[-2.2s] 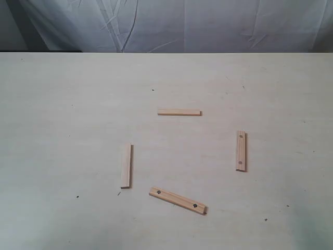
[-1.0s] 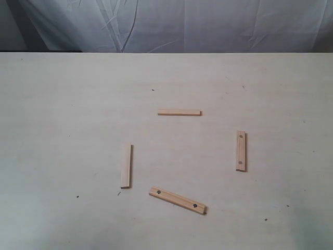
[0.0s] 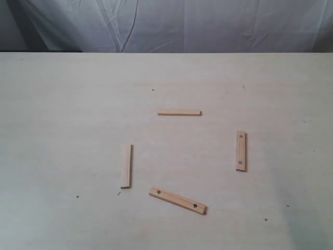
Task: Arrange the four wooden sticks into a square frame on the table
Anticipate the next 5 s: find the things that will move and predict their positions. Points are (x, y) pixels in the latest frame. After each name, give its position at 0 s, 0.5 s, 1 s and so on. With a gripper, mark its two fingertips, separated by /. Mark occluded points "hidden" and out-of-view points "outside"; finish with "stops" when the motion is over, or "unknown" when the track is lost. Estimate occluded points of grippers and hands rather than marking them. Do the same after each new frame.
wooden stick with two dots: (241, 151) (241, 151) (241, 151) (241, 151) (241, 151) (226, 139) (201, 121) (198, 122) stops
robot's left gripper: outside outside (48, 101)/(48, 101) (68, 116)/(68, 116) (83, 113)/(83, 113) (84, 110)/(84, 110) (86, 107)/(86, 107) (86, 107)/(86, 107) (90, 111)/(90, 111) (129, 152)/(129, 152) (126, 153)/(144, 158)
robot's right gripper: outside outside (302, 123)/(302, 123) (238, 144)/(244, 145) (230, 151)/(248, 154) (231, 142)/(242, 144) (194, 124)/(203, 124) (193, 125)/(202, 125) (191, 110)/(211, 112) (229, 101)/(249, 104) (230, 108)/(251, 110)

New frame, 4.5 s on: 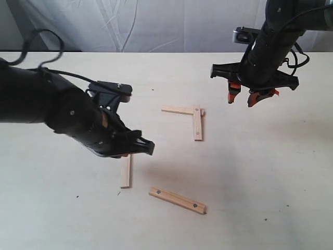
plain wooden stick: (126, 166) (126, 166) (127, 156) (140, 115) (165, 114) (165, 122) (164, 122) (164, 122) hidden hidden (164, 122)
wooden stick with two dots: (178, 201) (178, 201) (178, 201) (178, 201) (178, 201) (178, 201) (178, 201) (178, 193) (178, 175) (178, 157) (184, 124)
robot's left gripper: (129, 152)/(129, 152) (126, 153)/(144, 158) (125, 164)/(135, 167) (141, 105)/(151, 107) (163, 112)/(173, 113) (162, 119)/(171, 119) (119, 75)/(132, 75) (36, 62)/(36, 62) (52, 71)/(52, 71) (52, 69)/(52, 69) (55, 65)/(55, 65)
robot's right gripper: (229, 101)/(249, 104) (230, 108)/(251, 110) (230, 108)/(250, 110) (242, 101)/(262, 106) (249, 95)/(268, 99) (250, 95)/(269, 98) (226, 112)/(245, 112) (169, 193)/(182, 175) (162, 210)/(173, 183) (169, 184)/(173, 174) (182, 135)/(183, 126)

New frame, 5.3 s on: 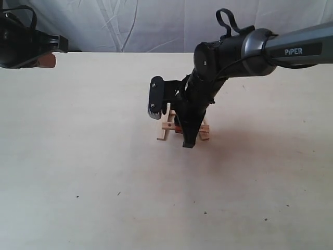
wooden stick with two dots: (185, 127) (180, 132) stops
robot's left gripper: (55, 63)/(56, 63) (55, 62)/(56, 62) (55, 62)/(56, 62) (22, 73)/(22, 73) outside outside outside outside outside outside outside
robot's right gripper: (178, 133)/(178, 124) (172, 137)/(173, 128) (169, 139)/(173, 121) (257, 91)/(258, 91) outside outside outside stops

